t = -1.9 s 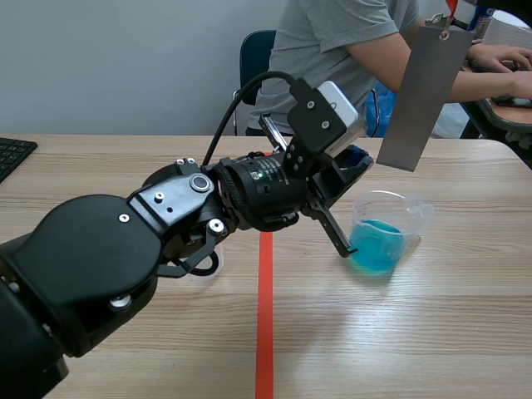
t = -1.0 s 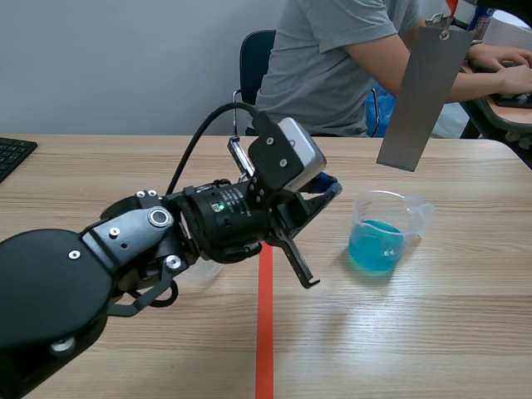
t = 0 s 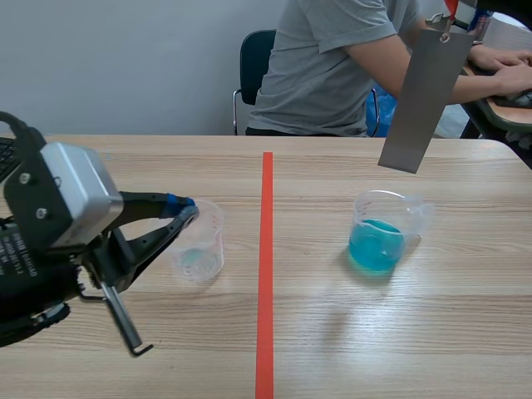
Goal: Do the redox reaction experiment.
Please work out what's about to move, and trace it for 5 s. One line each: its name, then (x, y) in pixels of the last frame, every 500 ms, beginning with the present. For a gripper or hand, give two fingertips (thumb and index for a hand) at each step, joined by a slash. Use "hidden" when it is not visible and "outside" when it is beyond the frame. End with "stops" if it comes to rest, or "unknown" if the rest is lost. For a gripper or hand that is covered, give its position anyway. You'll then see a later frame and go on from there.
grey metal strip with red tab: (424, 96) (423, 96) (417, 117) (395, 156) (394, 152) (402, 145) (407, 142) (408, 152) (390, 195) (392, 209) (392, 209)
hand on the left: (526, 67)/(530, 72) (528, 64)/(530, 71) (442, 72)/(455, 73) outside (383, 68)/(387, 80) outside outside (320, 135)/(314, 141) (286, 116)/(278, 129) outside outside
hand on the right: (509, 68)/(527, 65) (518, 64)/(530, 62) (480, 65)/(499, 62) (500, 52)/(517, 50) (500, 52)/(517, 50) outside outside (511, 50)/(526, 40) outside outside outside
robot's left gripper: (187, 206)/(187, 206) (120, 265)/(120, 265) (92, 302)/(92, 302) stops
robot's right gripper: outside outside (448, 26)/(449, 25) (419, 78)/(420, 77) (416, 81)/(417, 80) (425, 66)/(426, 65) (430, 65)/(431, 64) (427, 82)/(428, 81) (403, 126)/(404, 125) (399, 150)/(400, 149) (399, 151)/(400, 150)

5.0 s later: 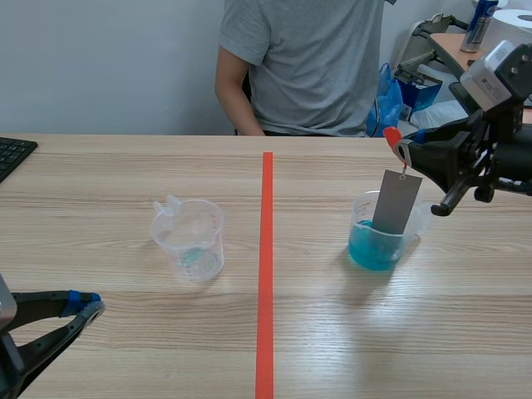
grey metal strip with red tab: (392, 209) (393, 209) (393, 209) (396, 196) (407, 165) (416, 117) (424, 89) (427, 91) (429, 93) stops
robot's left gripper: (92, 301)/(92, 301) (92, 301)/(92, 301) (92, 301)/(92, 301) (92, 301)/(92, 301) (92, 301)/(92, 301) (92, 301)/(92, 301) (92, 301)/(92, 301) (93, 298)/(93, 298) (97, 219)/(97, 219) (173, 189)/(173, 189) (229, 152)/(229, 152)
robot's right gripper: (399, 151)/(400, 150) (399, 151)/(400, 150) (399, 151)/(400, 150) (404, 134)/(405, 132) (422, 89)/(423, 87) (448, 16)/(449, 14) outside outside outside stops

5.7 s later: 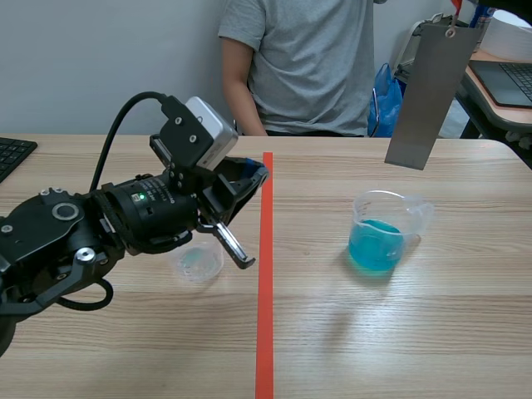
robot's left gripper: (259, 168)/(259, 168) (302, 138)/(302, 138) (353, 116)/(353, 116) (354, 161)/(354, 161) (368, 162)/(368, 162) (370, 161)/(370, 161) (370, 161)/(370, 161) (370, 160)/(370, 160) (326, 151)/(326, 151) (242, 155)/(242, 155) (116, 169)/(116, 169)

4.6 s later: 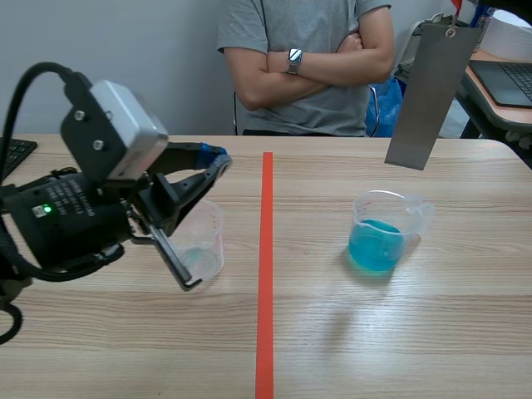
grey metal strip with red tab: (431, 94) (431, 94) (423, 95) (352, 101) (259, 110) (179, 132) (182, 151) (186, 172) (188, 194) (183, 213) (164, 226)
robot's left gripper: (217, 154)/(217, 154) (99, 179)/(99, 179) (14, 239)/(14, 239) outside outside outside outside outside outside outside outside
robot's right gripper: outside outside outside outside (237, 12)/(238, 10) (139, 40)/(141, 39) (146, 72)/(147, 70) (166, 95)/(167, 93) (155, 137)/(156, 136) (155, 156)/(165, 135) (111, 232)/(135, 166)

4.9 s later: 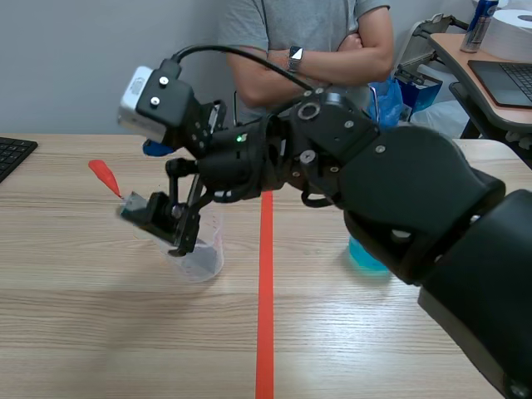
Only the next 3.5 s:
hand on the left: (350, 36)/(361, 38) (350, 36)/(361, 38) (350, 36)/(361, 38) (350, 36)/(361, 38) (350, 36)/(361, 38) (350, 36)/(361, 38) (351, 41)/(362, 44) (355, 66)/(366, 71)
robot's left gripper: outside outside outside outside outside outside/(37, 289) outside/(62, 249) outside/(62, 240)
robot's right gripper: (125, 210)/(148, 153) (90, 223)/(144, 153) (235, 205)/(290, 152) (380, 219)/(428, 172) (472, 228)/outside (471, 253)/outside stops

